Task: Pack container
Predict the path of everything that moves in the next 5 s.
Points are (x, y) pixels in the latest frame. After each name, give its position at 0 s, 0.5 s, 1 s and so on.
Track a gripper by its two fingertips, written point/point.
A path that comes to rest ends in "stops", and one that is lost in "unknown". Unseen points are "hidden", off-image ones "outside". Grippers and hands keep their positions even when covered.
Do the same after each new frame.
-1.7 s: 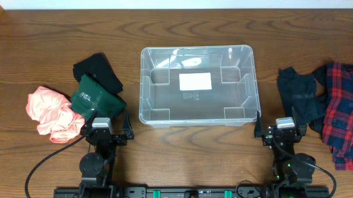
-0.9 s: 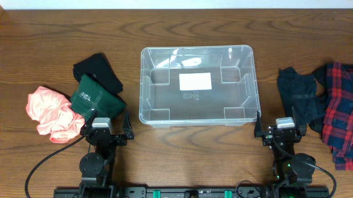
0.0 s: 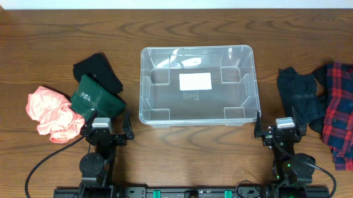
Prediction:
red plaid shirt: (341, 115) (341, 115) (341, 115) (341, 115) (341, 115) (341, 115) (341, 115) (341, 115) (314, 96) (247, 53) (221, 55)
robot's left gripper: (97, 112)/(126, 111) (98, 113)/(126, 111) (92, 106)/(122, 102) (93, 102)/(124, 97) (94, 101)/(124, 96) (94, 101)/(124, 96) (94, 101)/(124, 96) (95, 101)/(125, 96) (94, 101)/(124, 96) (69, 120)/(100, 106) (62, 126)/(91, 108)
robot's right gripper: (258, 111)/(292, 108) (258, 110)/(292, 107) (275, 96)/(312, 98) (292, 73)/(327, 76) (325, 94)/outside (326, 102)/outside (331, 97)/outside (345, 99)/(348, 100) (344, 73)/(345, 73) (270, 42)/(270, 42) (206, 66)/(206, 66)

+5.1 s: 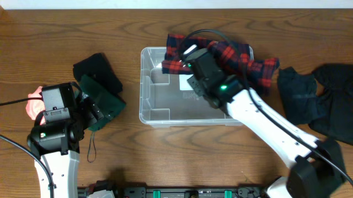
red plaid shirt: (221, 62) (190, 75) (193, 86) (193, 89) (193, 90) stops
dark navy folded garment: (301, 97) (301, 97) (301, 97) (301, 97) (301, 97) (301, 97) (301, 97) (301, 97) (302, 96) (256, 36) (212, 98)
robot's right gripper: (199, 71)/(200, 71) (183, 87)/(183, 86) (186, 100)/(195, 91) (173, 77)/(187, 66) (173, 100)/(177, 97) (195, 66)/(214, 58) (283, 79)/(306, 80) (280, 99)/(297, 99) (293, 97)/(293, 97) (255, 54)/(256, 54) (218, 99)/(219, 98)

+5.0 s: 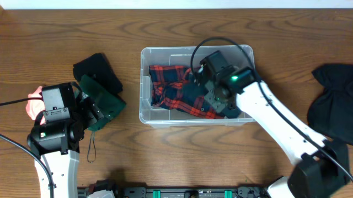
large black garment: (336, 103) (336, 103) (336, 103) (336, 103) (336, 103) (336, 102) (336, 101) (336, 81) (247, 56) (195, 71) (189, 88)
robot's right gripper: (218, 99)/(219, 98) (215, 103)/(222, 96) (206, 78)/(206, 78) (206, 111)/(206, 111) (261, 59)/(290, 57) (319, 92)/(348, 103) (328, 109)/(341, 115) (339, 92)/(339, 92) (258, 54)/(259, 54) (205, 103)/(205, 102) (192, 88)/(208, 75)

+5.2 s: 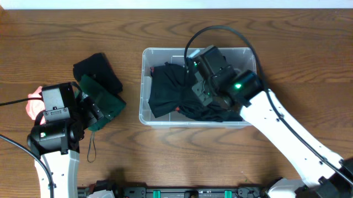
clear plastic bin: (199, 87) (200, 90) (211, 82) stops
red plaid shirt: (194, 92) hidden (203, 85) stops
dark navy folded garment: (211, 102) (212, 105) (227, 93) stops
large black garment: (189, 88) (191, 90) (201, 85) stops
pink garment: (54, 114) (54, 114) (54, 114) (54, 114) (55, 114) (55, 102) (56, 81) (109, 69) (178, 76) (180, 85) (179, 86)
robot's left gripper: (62, 126)/(90, 108) (62, 126)/(90, 108) (62, 125)/(90, 107) (50, 133)/(73, 111) (38, 136)/(50, 111) (55, 123)/(58, 115) (47, 96)/(48, 95) (136, 66)/(138, 65) (179, 83)/(180, 83) (155, 79)/(175, 68) (119, 87)/(141, 72)
robot's right gripper: (201, 85)/(204, 82) (207, 114)/(213, 111) (217, 96)/(236, 88) (243, 79)/(268, 75) (250, 82)/(276, 79) (250, 83)/(276, 81) (256, 76)/(282, 74) (277, 74)/(306, 77) (277, 74)/(306, 77) (271, 74)/(289, 74) (247, 95)/(254, 94)

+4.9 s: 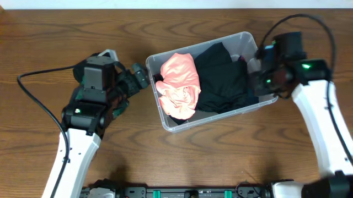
clear plastic bin: (211, 82) (216, 89) stops
red plaid shirt: (203, 85) hidden hidden (208, 92) stops
dark navy folded garment: (227, 93) (232, 103) stops
large black garment: (202, 84) (208, 90) stops
green folded garment: (100, 102) (100, 102) (100, 102) (101, 102) (104, 100) (103, 77) (151, 82) (199, 86) (218, 88) stops
robot's left gripper: (123, 84)/(145, 71) (110, 88)/(132, 73) (70, 102)/(92, 82) (80, 119)/(94, 98) (97, 107)/(98, 106) (98, 84)/(99, 83) (182, 78)/(183, 78) (201, 96)/(216, 97) (130, 61)/(160, 59) (56, 86)/(77, 68) (82, 90)/(98, 74)
robot's right gripper: (250, 86)/(259, 85) (245, 115)/(251, 115) (244, 86)/(274, 82) (262, 78)/(296, 77) (262, 79)/(296, 78) (269, 78)/(304, 81) (308, 80)/(341, 97) stops

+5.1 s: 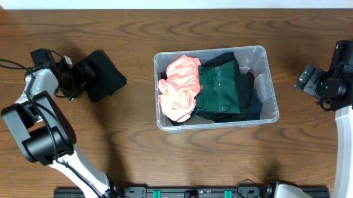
small black folded garment: (101, 75) (105, 70) (156, 46) (227, 65) (241, 77) (243, 78) stops
robot's left gripper: (83, 89)/(97, 74) (96, 75)/(97, 74) (152, 55)/(153, 55) (231, 78)/(232, 78) (222, 83)/(245, 82) (139, 69)/(165, 59) (110, 78)/(134, 63) (110, 79)/(134, 66) (89, 84)/(117, 71) (82, 105)/(113, 94) (80, 143)/(112, 133)
robot's right gripper: (306, 80)/(339, 97) (306, 81)/(339, 97) (307, 81)/(340, 97) (307, 82)/(340, 98) (306, 82)/(339, 97) (259, 66)/(287, 64) (226, 79)/(241, 77) (224, 82)/(244, 78) (262, 57)/(296, 55) (271, 81)/(306, 84) (265, 121)/(298, 125)

